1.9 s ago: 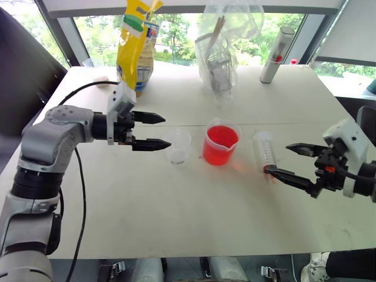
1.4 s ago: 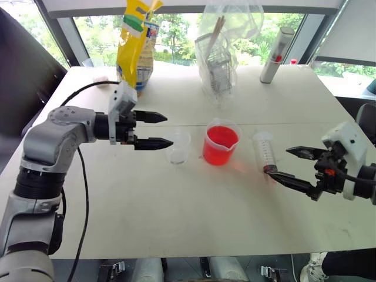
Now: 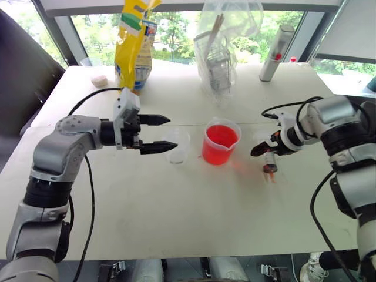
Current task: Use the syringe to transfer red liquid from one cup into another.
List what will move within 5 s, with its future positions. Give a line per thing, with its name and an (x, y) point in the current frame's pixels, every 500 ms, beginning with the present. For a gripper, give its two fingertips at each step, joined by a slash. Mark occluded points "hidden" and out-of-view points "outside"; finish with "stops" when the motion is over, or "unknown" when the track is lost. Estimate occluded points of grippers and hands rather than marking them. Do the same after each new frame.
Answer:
clear plastic syringe: (266, 153) (266, 152) (261, 131) (242, 95) (229, 95) (225, 106) (224, 109) (225, 110) (226, 109) (226, 107) (226, 106)
left gripper: (170, 120)/(178, 145) (167, 116)/(176, 140) (171, 99)/(179, 123) (183, 74)/(190, 101) (204, 62)/(209, 91) (219, 65)/(225, 92) (226, 72)/(230, 90) (228, 78)/(232, 87) (229, 78)/(234, 85) (231, 74)/(235, 81) (231, 72)/(235, 78)
right gripper: (251, 155)/(268, 149) (254, 153)/(268, 146) (249, 134)/(264, 126) (227, 102)/(245, 93) (215, 102)/(233, 94) (212, 111)/(229, 104) (210, 115)/(228, 107) stops

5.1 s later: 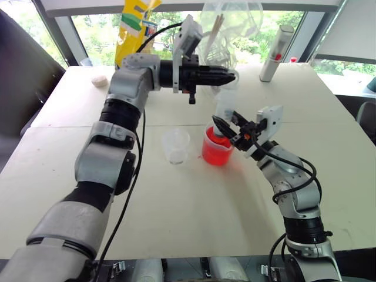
clear plastic syringe: (226, 106) (225, 105) (213, 88) (201, 71) (176, 76) (172, 101) (173, 104) (174, 107) (174, 108) (173, 113) (171, 115)
left gripper: (231, 71)/(236, 77) (231, 69)/(236, 76) (206, 61)/(213, 74) (180, 54)/(190, 72) (159, 46)/(170, 69) (157, 48)/(169, 70) (158, 47)/(168, 71) (162, 57)/(171, 80) (169, 70)/(173, 81) (168, 83)/(172, 88) (167, 85)/(170, 90)
right gripper: (213, 116)/(229, 109) (211, 116)/(228, 109) (199, 101)/(216, 93) (186, 86)/(204, 76) (162, 93)/(180, 82) (161, 113)/(177, 103) (163, 116)/(178, 106) (164, 118)/(178, 108) (164, 120)/(178, 109) (163, 125)/(177, 113) (161, 124)/(175, 113)

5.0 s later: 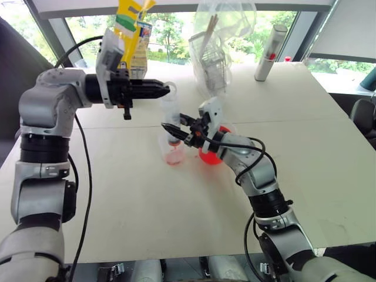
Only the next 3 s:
clear plastic syringe: (171, 115) (170, 115) (170, 111) (179, 87) (205, 42) (268, 92) (261, 151)
left gripper: (167, 85)/(170, 90) (166, 87)/(169, 93) (160, 84)/(165, 97) (152, 90)/(159, 114) (151, 112)/(155, 136) (160, 116)/(163, 141) (164, 119)/(166, 146)
right gripper: (161, 124)/(175, 113) (160, 122)/(174, 112) (159, 118)/(174, 108) (167, 95)/(184, 85) (190, 51)/(209, 43) (256, 98)/(269, 93) (251, 151)/(263, 144)

